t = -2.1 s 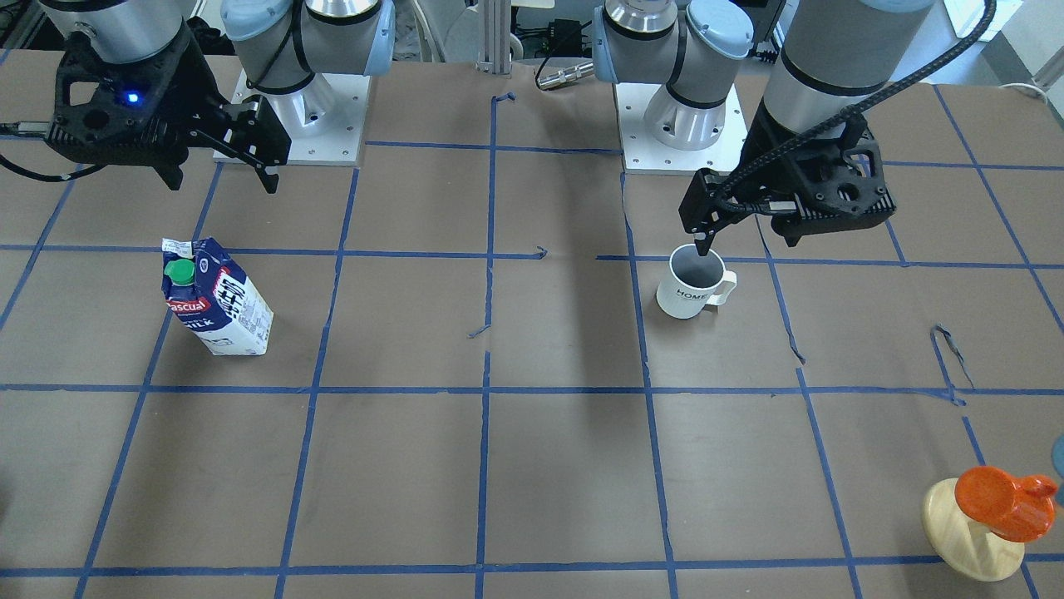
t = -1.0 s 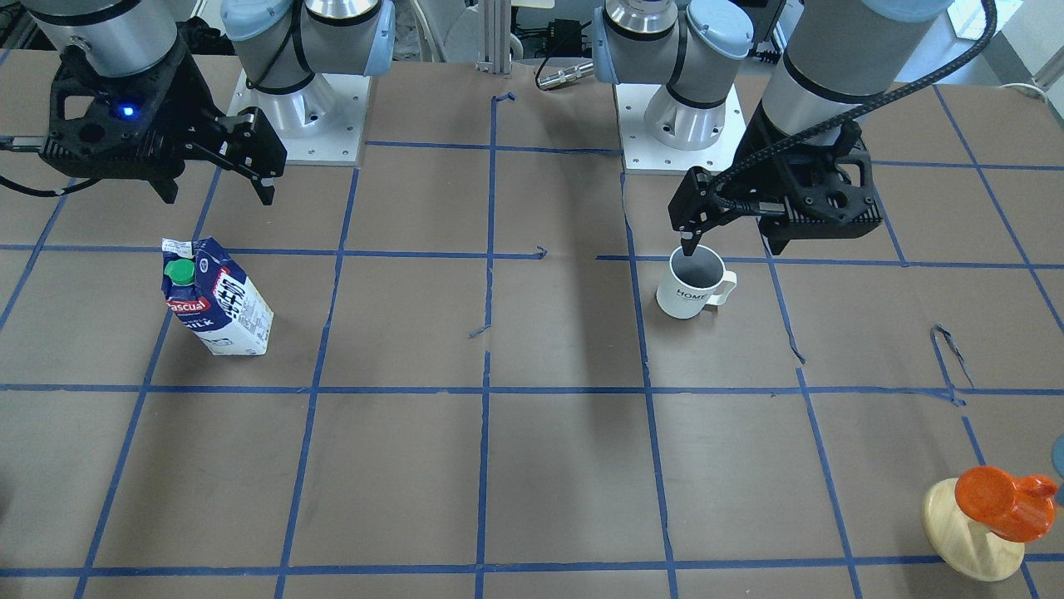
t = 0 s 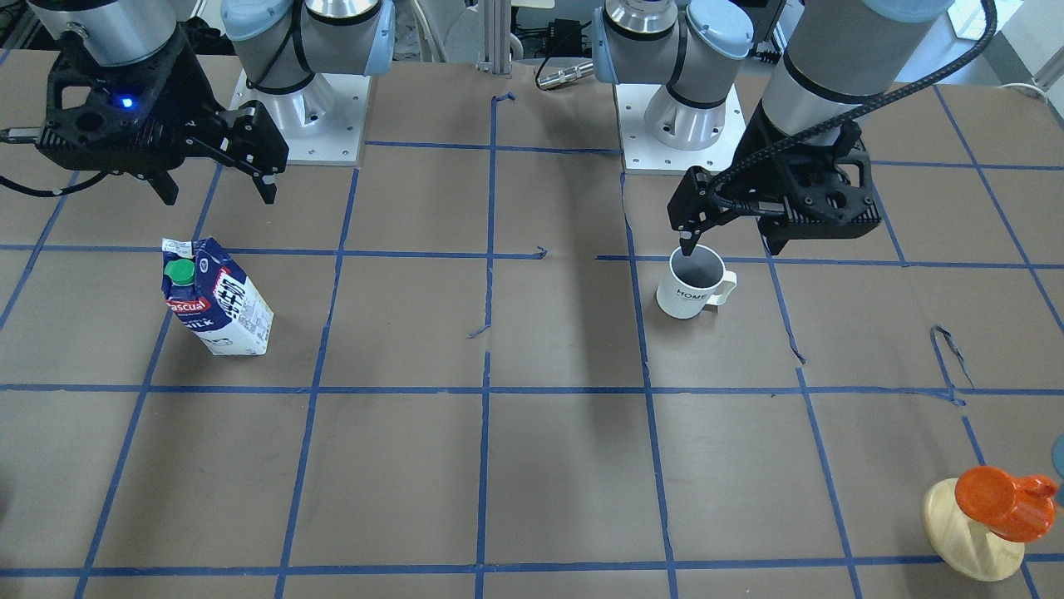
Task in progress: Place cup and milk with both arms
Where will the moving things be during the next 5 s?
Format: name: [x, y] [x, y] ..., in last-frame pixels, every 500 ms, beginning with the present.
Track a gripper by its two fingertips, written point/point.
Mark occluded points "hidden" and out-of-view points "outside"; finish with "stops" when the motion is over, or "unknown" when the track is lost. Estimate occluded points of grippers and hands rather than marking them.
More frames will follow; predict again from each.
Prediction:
white mug: [693, 281] [693, 281] [693, 281] [693, 281] [693, 281] [693, 281] [693, 281] [692, 285] [669, 290] [591, 287] [508, 282]
robot's left gripper: [767, 248]/[688, 249] [766, 248]/[687, 249] [765, 248]/[687, 250] [764, 248]/[686, 250] [736, 249]/[666, 250] [703, 248]/[644, 248] [690, 260]/[642, 260] [668, 263]/[661, 263] [660, 278]/[658, 278] [566, 269]/[564, 269] [478, 266]/[476, 267]
robot's right gripper: [267, 198]/[177, 198] [265, 200]/[175, 200] [268, 206]/[179, 206] [272, 209]/[184, 209] [273, 210]/[185, 211] [264, 227]/[179, 225] [226, 259]/[146, 252] [227, 277]/[154, 269] [224, 279]/[151, 273] [214, 276]/[139, 273] [217, 285]/[144, 285]

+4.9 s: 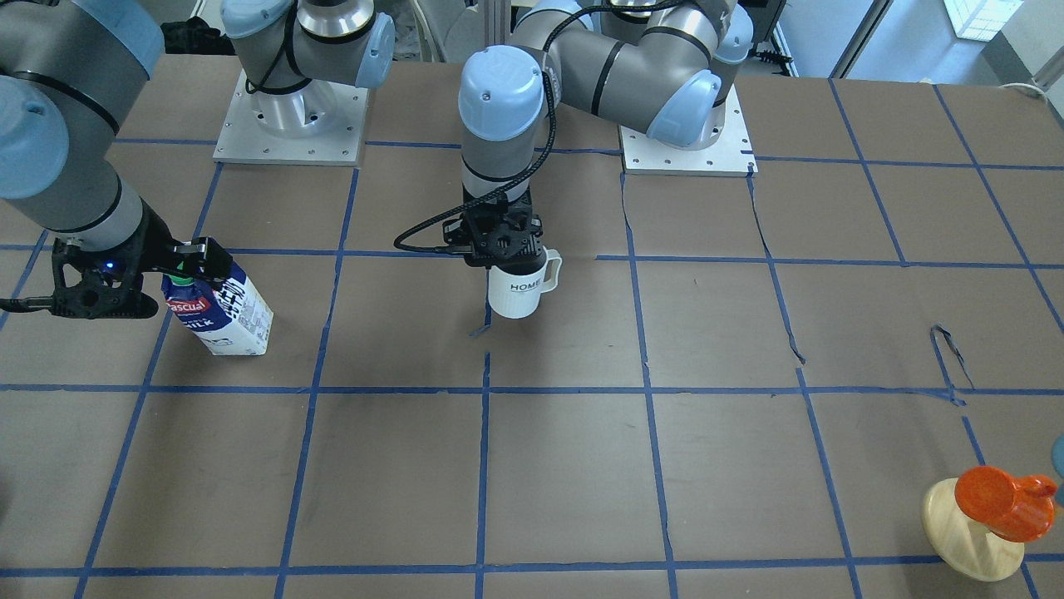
white mug: [519, 281] [485, 285] stops
blue and white milk carton: [218, 298] [218, 298] [218, 298] [218, 298] [218, 298] [217, 298] [215, 301] [251, 309] [293, 311] [345, 300] [397, 289]
robot's left gripper: [496, 264]/[494, 264] [459, 269]/[457, 270] [472, 273]/[443, 275] [567, 285]/[499, 284] [714, 268]/[638, 265] [753, 223]/[675, 223] [755, 222]/[676, 221] [756, 231]/[675, 229] [759, 236]/[677, 234] stops
robot's right gripper: [216, 282]/[142, 281] [217, 292]/[145, 292] [209, 294]/[146, 293] [206, 292]/[157, 291] [211, 287]/[161, 285] [212, 283]/[163, 281] [201, 283]/[171, 282] [195, 289]/[165, 286] [295, 292]/[267, 290] [368, 274]/[340, 274] [391, 268]/[363, 268]

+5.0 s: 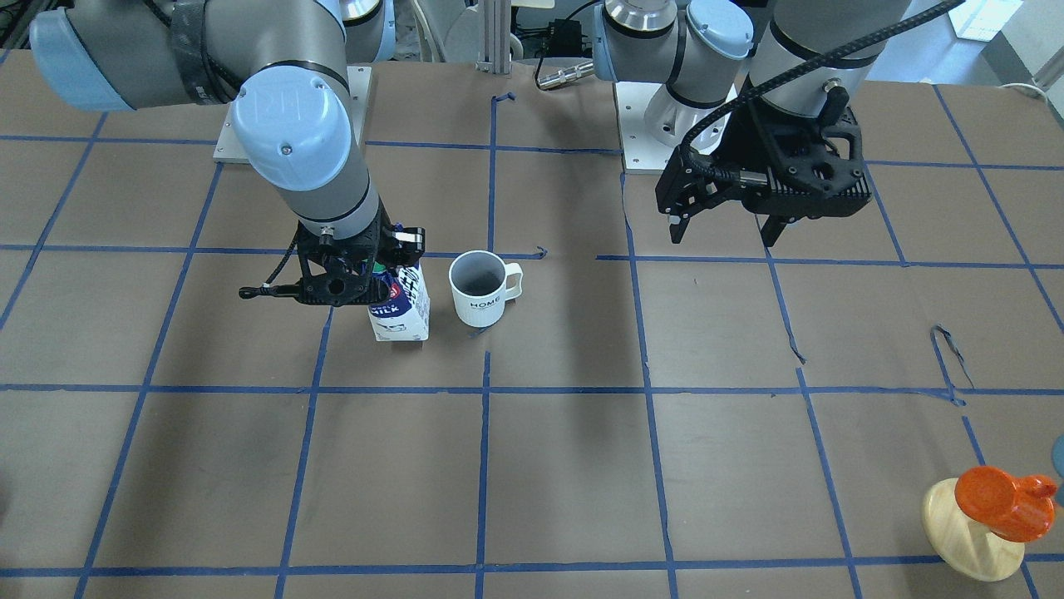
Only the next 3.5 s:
robot's right gripper: [391, 268]/[363, 268] [406, 269]/[379, 269] [416, 276]/[389, 275] [417, 278]/[357, 275] [348, 260]/[269, 254] [305, 230]/[220, 222] [295, 212]/[210, 206] [291, 195]/[205, 190]

